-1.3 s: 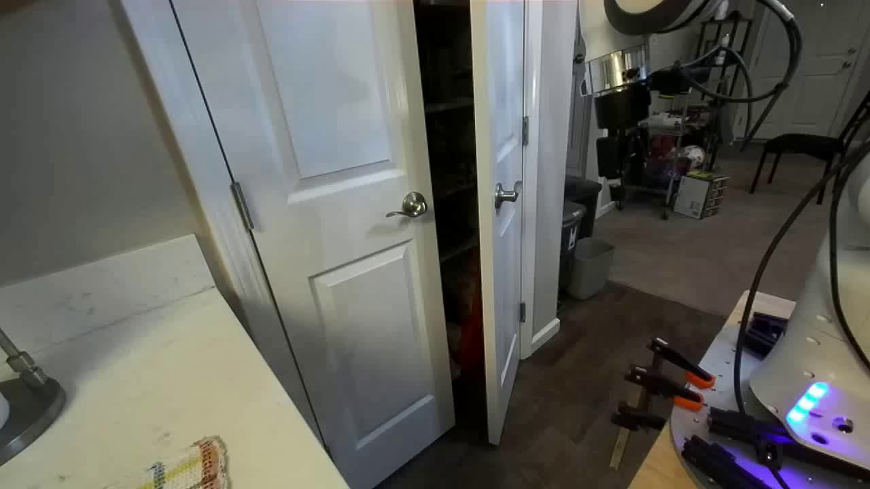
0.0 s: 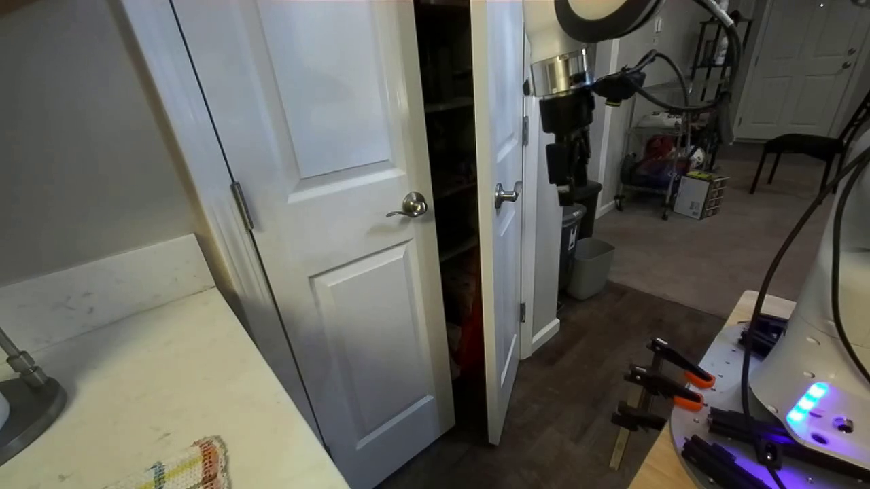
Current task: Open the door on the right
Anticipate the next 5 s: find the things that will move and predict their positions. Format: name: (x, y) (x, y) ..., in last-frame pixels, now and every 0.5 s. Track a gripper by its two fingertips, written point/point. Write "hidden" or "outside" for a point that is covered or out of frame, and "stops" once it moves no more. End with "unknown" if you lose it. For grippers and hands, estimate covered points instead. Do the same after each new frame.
white paneled door: (502, 190) (502, 190) (502, 190) (502, 190) (502, 190) (503, 191) (507, 193) (519, 196) (536, 197) (550, 196) (565, 196)
gripper: (580, 187)/(566, 205) (520, 177)/(508, 195) (483, 153)/(471, 172) (464, 134)/(452, 154) (457, 108)/(448, 133) (466, 81)/(461, 109) (481, 66)/(478, 97) (508, 58)/(505, 90) (547, 54)/(542, 87) (581, 48)/(574, 84) (621, 38)/(609, 75)

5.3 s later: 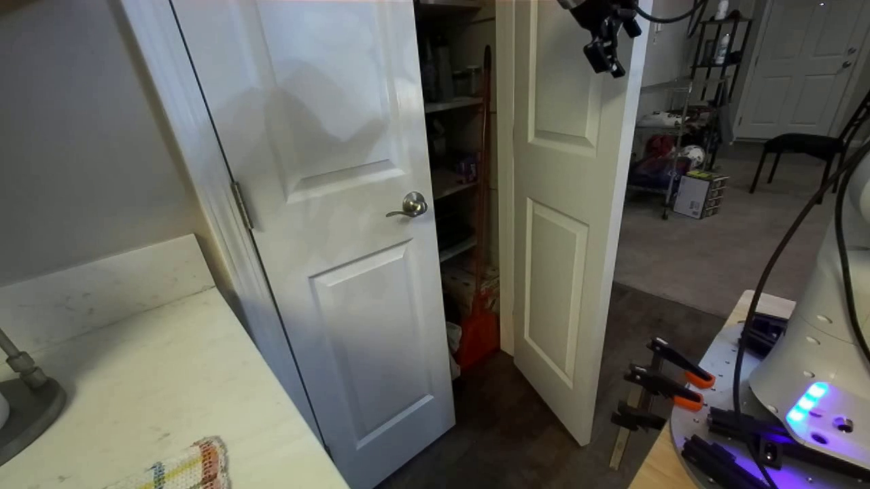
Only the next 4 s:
white paneled door: (572, 196) (573, 196) (573, 196) (574, 196) (578, 195) (583, 195) (588, 194) stops
gripper: (637, 35)/(621, 73) (652, 37)/(630, 76) (655, 44)/(630, 83) (605, 58)/(581, 92) (600, 36)/(576, 72) (622, 27)/(594, 62) (654, 14)/(625, 50) outside/(645, 38) (641, 35)/(608, 67)

